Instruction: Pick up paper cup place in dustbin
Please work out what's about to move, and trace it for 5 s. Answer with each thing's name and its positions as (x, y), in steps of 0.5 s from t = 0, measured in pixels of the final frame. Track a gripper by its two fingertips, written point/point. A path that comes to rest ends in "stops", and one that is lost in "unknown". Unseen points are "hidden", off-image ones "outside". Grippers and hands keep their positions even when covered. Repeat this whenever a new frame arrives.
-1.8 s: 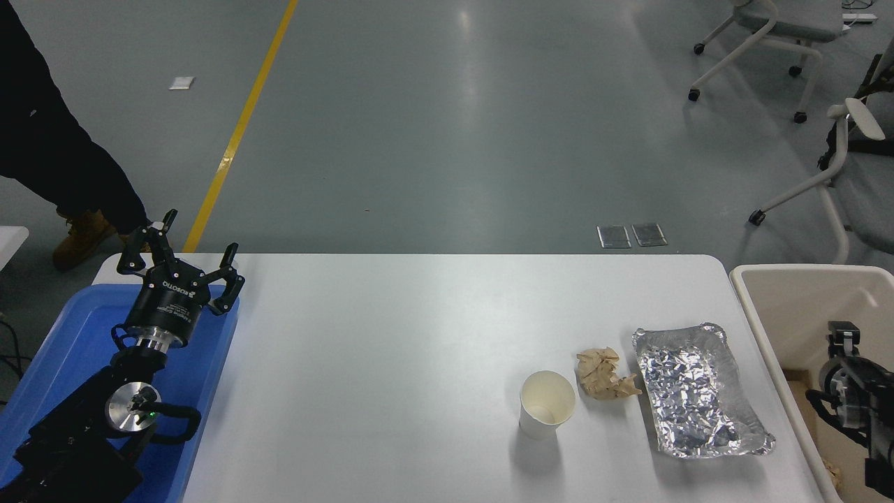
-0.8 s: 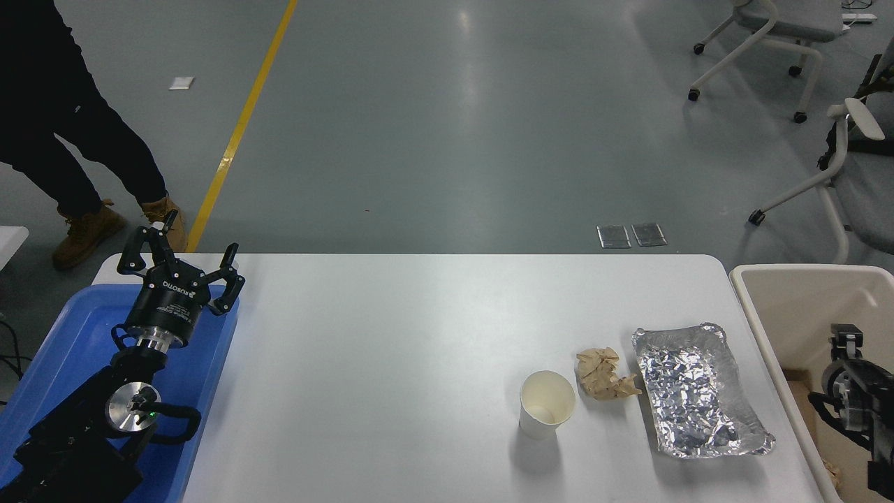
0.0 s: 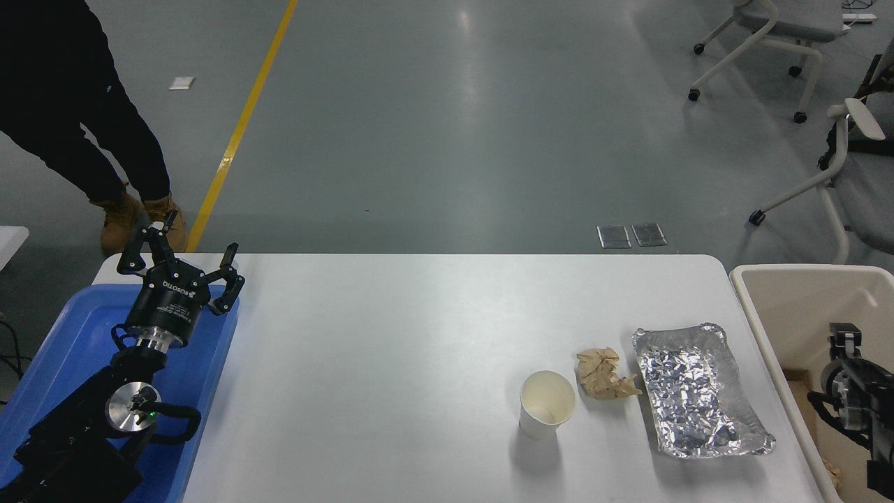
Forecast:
robot's right gripper: (838, 344)/(841, 399) (837, 340)/(840, 395) (846, 280)/(854, 335) (777, 168)/(812, 213) (687, 160)/(734, 195) (609, 167)/(669, 197) (554, 162)/(624, 186) (533, 258)/(603, 271) (558, 351)/(622, 356) (563, 391)/(623, 397) (582, 407)/(582, 407)

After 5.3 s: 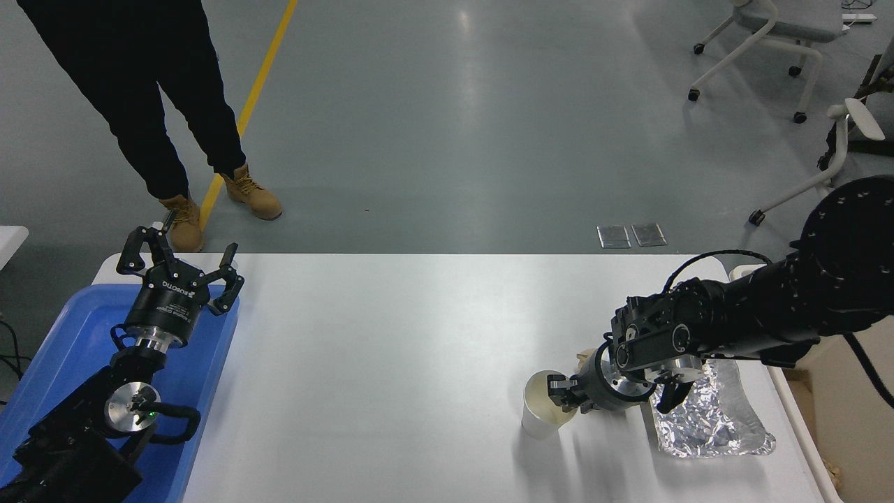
white paper cup: (548, 402) (561, 358) (583, 224) (608, 152) (661, 127) (836, 126) hidden (884, 344) (847, 377) hidden hidden
robot's right gripper: (576, 406)/(576, 406) (583, 364)/(583, 364) (608, 234)/(608, 234) (633, 166)/(633, 166) (696, 139)/(696, 139) (859, 146)/(859, 146) outside outside (859, 369)/outside (846, 357)/(882, 411) (780, 246)/(825, 286)

